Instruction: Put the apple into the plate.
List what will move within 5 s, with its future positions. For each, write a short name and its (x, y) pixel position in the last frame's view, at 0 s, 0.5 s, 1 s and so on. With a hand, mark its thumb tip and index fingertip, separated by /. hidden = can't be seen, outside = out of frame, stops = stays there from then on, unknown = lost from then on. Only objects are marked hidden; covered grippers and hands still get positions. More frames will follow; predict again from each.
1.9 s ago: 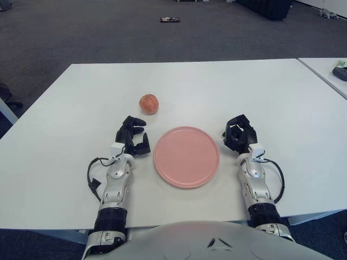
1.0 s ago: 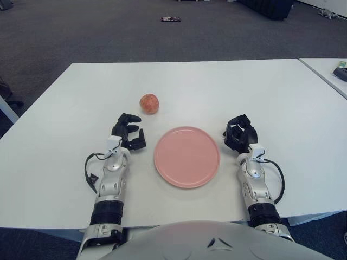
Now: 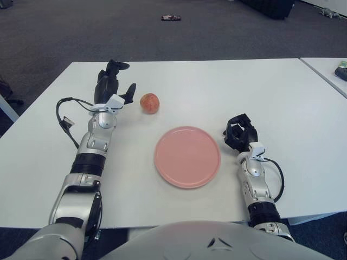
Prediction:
left robot hand: (135, 84)/(129, 66) (146, 93)/(144, 69) (156, 102)/(158, 71) (160, 110)/(165, 77) (159, 116)/(166, 85) (157, 117)/(160, 88) (158, 114)/(158, 85) (158, 111)/(155, 82) (158, 111)/(154, 82) (159, 112)/(157, 84) (160, 115)/(160, 88)
right robot hand: (223, 134)/(228, 124) (223, 134)/(228, 124) (223, 133)/(228, 124) (224, 134)/(229, 124) (224, 134)/(229, 125) (225, 134)/(230, 125) (225, 134)/(231, 125) (226, 135)/(232, 126) (227, 136)/(233, 126) (228, 137)/(234, 127) (229, 137)/(236, 127)

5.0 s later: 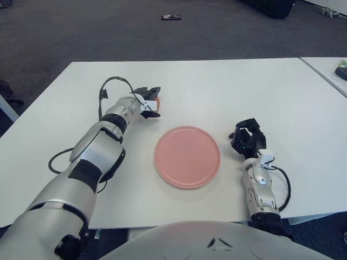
left robot hand: (160, 115)/(160, 88) (162, 115)/(161, 89) (162, 114)/(160, 89) (160, 115)/(158, 90) (159, 115)/(157, 91) (156, 116)/(156, 93) (153, 117)/(156, 97) stops
right robot hand: (229, 137)/(236, 127) (232, 137)/(241, 126) (234, 135)/(243, 124) (235, 135)/(245, 124) (237, 135)/(247, 125) (237, 135)/(248, 126) (237, 135)/(249, 126) stops

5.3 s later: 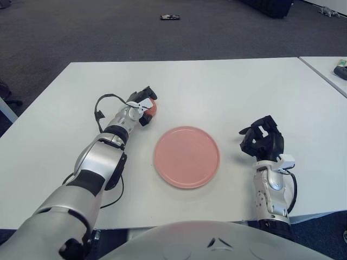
red apple: (147, 107) (151, 99) (154, 91) (159, 89) (171, 107) (182, 125) (184, 137) (186, 144) (188, 149) (190, 150) (192, 147)
pink plate: (187, 157) (187, 157) (187, 157) (187, 157) (187, 157) (187, 157) (188, 157) (191, 155) (194, 155) stops
left robot hand: (151, 116)/(157, 98) (154, 109)/(161, 90) (157, 103)/(165, 82) (161, 101)/(171, 79) (169, 120)/(185, 100) (177, 138)/(198, 121) (177, 149)/(201, 137) (178, 155)/(203, 148) (179, 159)/(205, 154) (183, 162)/(208, 153) (186, 159)/(210, 146)

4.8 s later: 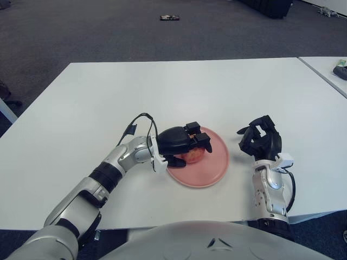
red apple: (192, 151) (193, 141) (194, 131) (198, 136) (194, 149) (188, 161) (188, 158) (188, 148) (188, 139) (188, 133) (195, 138)
left robot hand: (185, 164)/(210, 152) (186, 153)/(209, 137) (186, 141)/(207, 122) (182, 126)/(198, 102) (175, 113)/(178, 81) (162, 105)/(159, 77) (135, 101)/(138, 92) (138, 108)/(140, 100) (142, 115)/(141, 108) (146, 123)/(145, 114) (151, 128)/(151, 118)

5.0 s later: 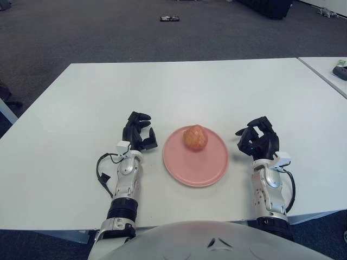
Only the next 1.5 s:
red apple: (195, 138) (196, 149) (192, 151) (186, 148)
right robot hand: (235, 134)/(247, 125) (231, 138)/(241, 128) (227, 136)/(236, 127) (227, 134)/(234, 126)

